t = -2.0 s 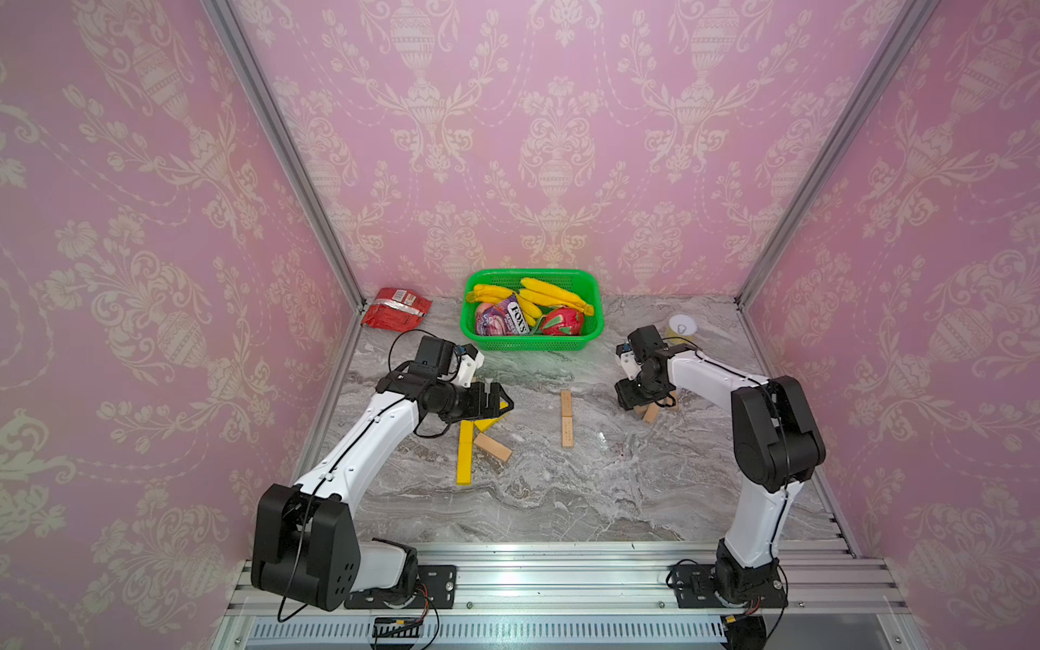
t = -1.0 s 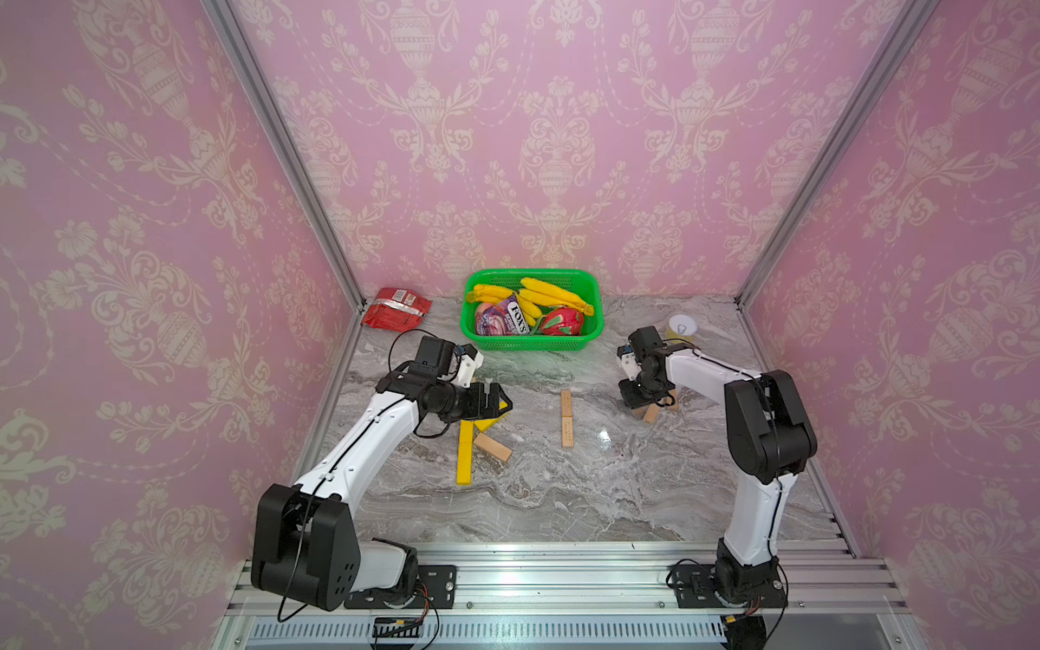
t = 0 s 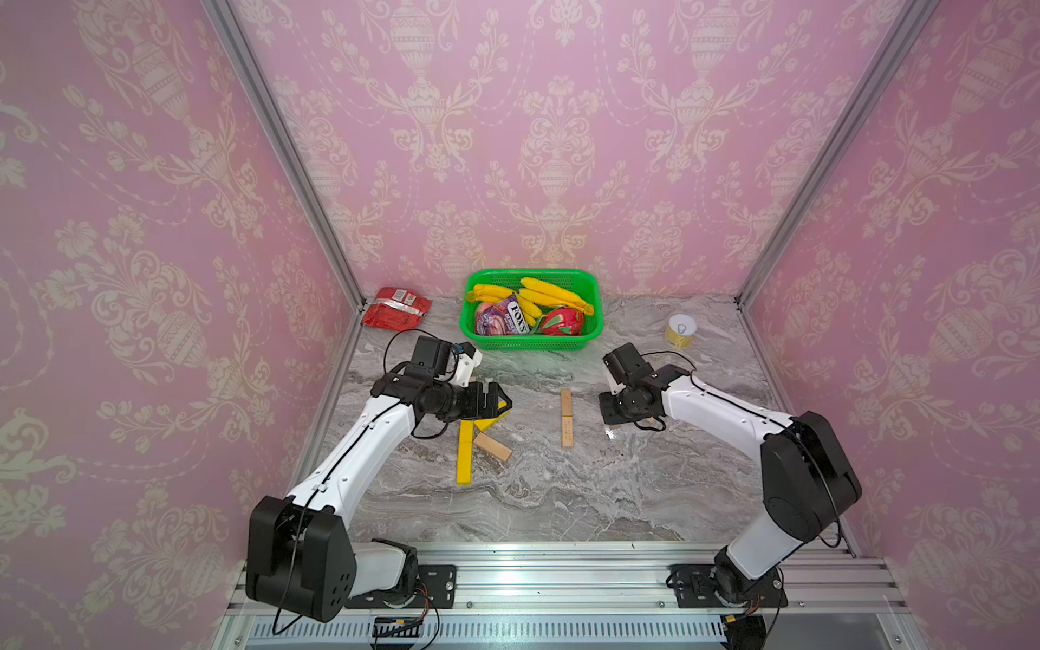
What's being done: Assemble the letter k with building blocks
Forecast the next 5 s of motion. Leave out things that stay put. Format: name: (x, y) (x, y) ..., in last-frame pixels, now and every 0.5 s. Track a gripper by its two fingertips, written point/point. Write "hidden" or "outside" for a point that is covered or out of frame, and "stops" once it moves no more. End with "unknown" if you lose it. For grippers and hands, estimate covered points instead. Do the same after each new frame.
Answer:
robot's left gripper: (477, 409)/(511, 405) (488, 432)/(519, 427) (486, 432)/(517, 427) stops
robot's right gripper: (605, 414)/(616, 412) (597, 441)/(608, 440) (580, 463)/(592, 462) (565, 472)/(577, 472) (561, 474)/(573, 474) (561, 474)/(573, 473) (563, 470)/(575, 470) (563, 467)/(575, 467) (563, 465)/(575, 465) stops

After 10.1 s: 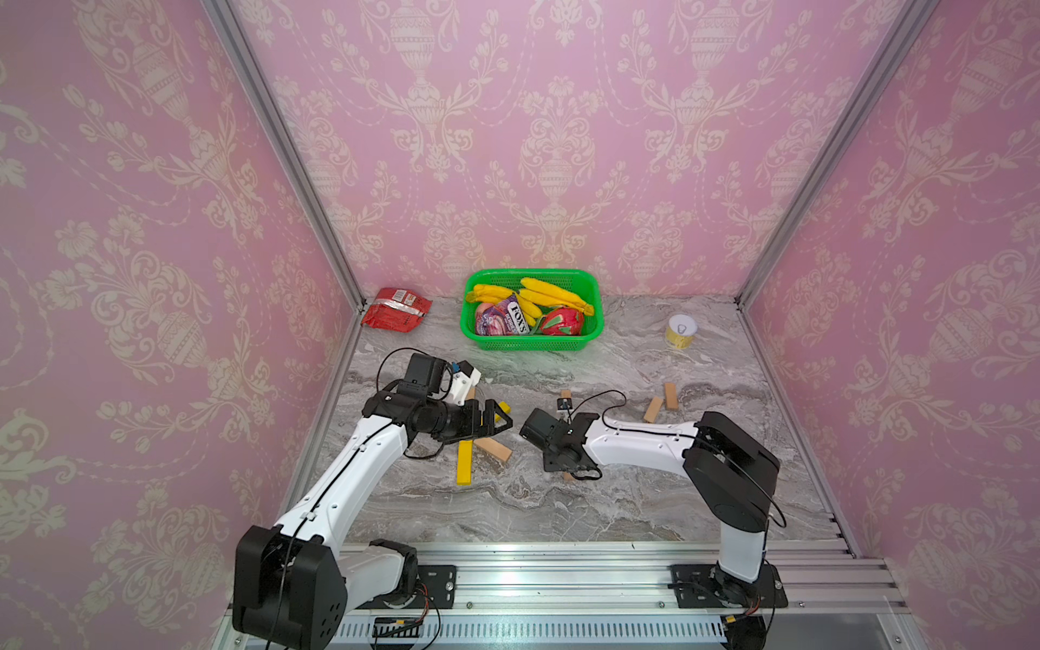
robot's left gripper: (480, 431)/(511, 424) (480, 431)/(511, 424) (502, 414)/(532, 406) (528, 401)/(558, 395) (525, 402)/(556, 398) (525, 402)/(556, 399) (524, 402)/(555, 399) (524, 402)/(555, 399) (523, 401)/(554, 398) (520, 399)/(552, 397) (518, 420)/(548, 416)
robot's right gripper: (554, 456)/(580, 454) (560, 444)/(592, 443) (619, 428)/(661, 438) (644, 413)/(681, 428) (642, 405)/(673, 419) (642, 404)/(665, 414) (643, 405)/(659, 413) (645, 407)/(655, 412) (644, 413)/(654, 418) (625, 417)/(635, 421) (615, 423)/(624, 429)

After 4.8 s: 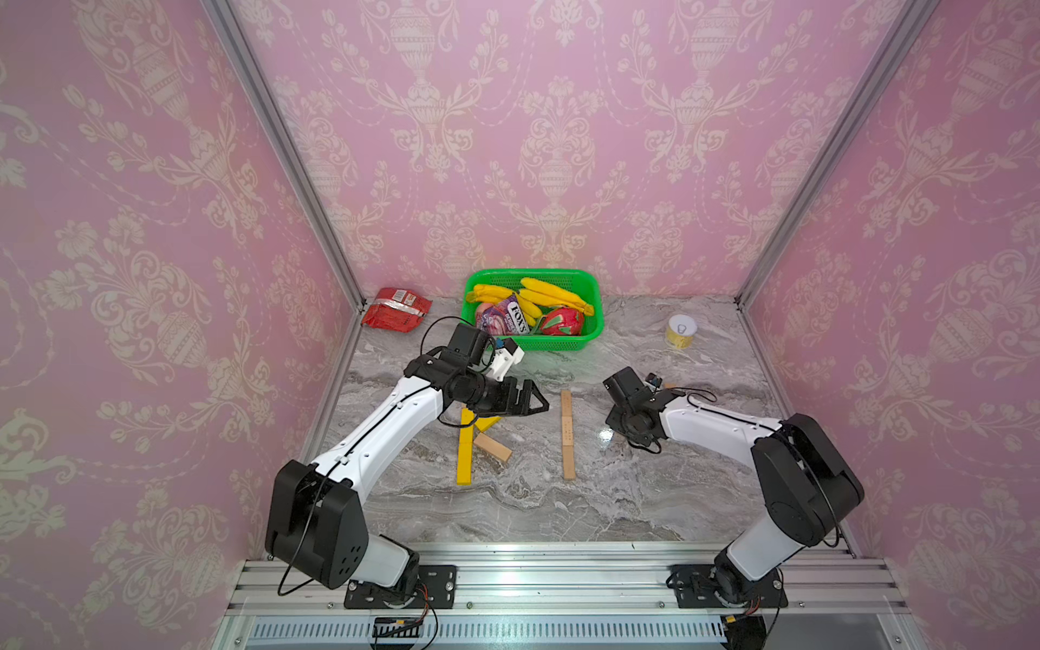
robot's left gripper: (516, 410)/(548, 408) (518, 415)/(548, 412) (514, 414)/(543, 409) (512, 414)/(542, 408) (511, 413)/(541, 408) (517, 412)/(543, 414) (544, 397)/(566, 406) (569, 411)/(588, 426) (588, 409)/(602, 421) stops
robot's right gripper: (619, 421)/(629, 427) (600, 414)/(609, 420) (600, 415)/(609, 422) (591, 417)/(599, 424) (581, 410)/(600, 425) (589, 388)/(621, 408) (610, 437)/(646, 432) (621, 469)/(657, 458) (630, 467)/(667, 461) stops

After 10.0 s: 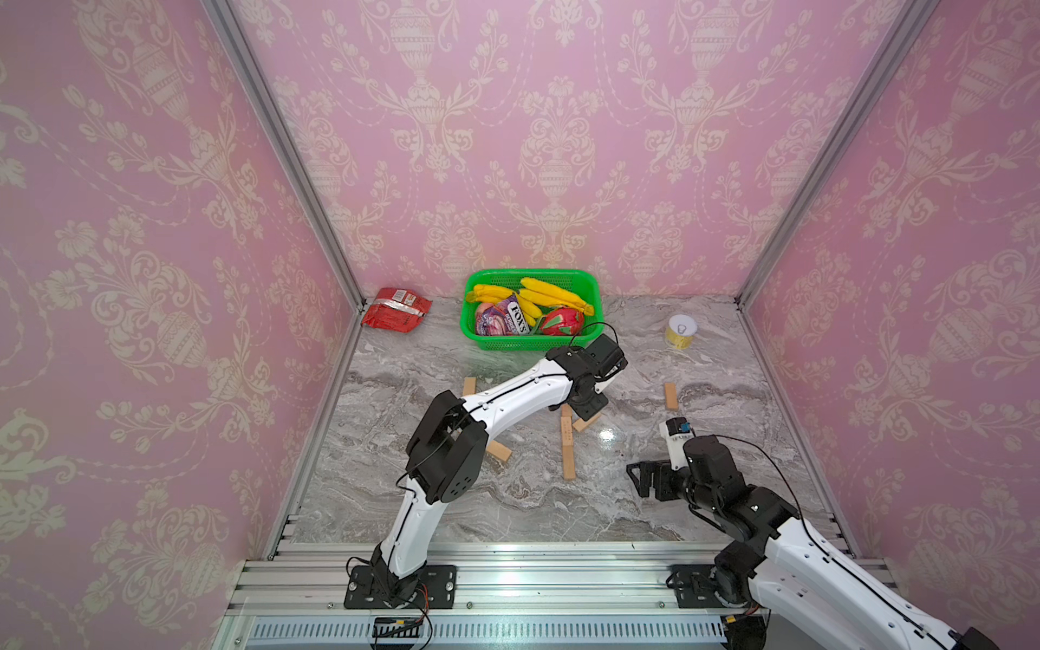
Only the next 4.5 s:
robot's left gripper: (580, 397)/(587, 406) (549, 404)/(556, 408) (547, 421)/(552, 423) stops

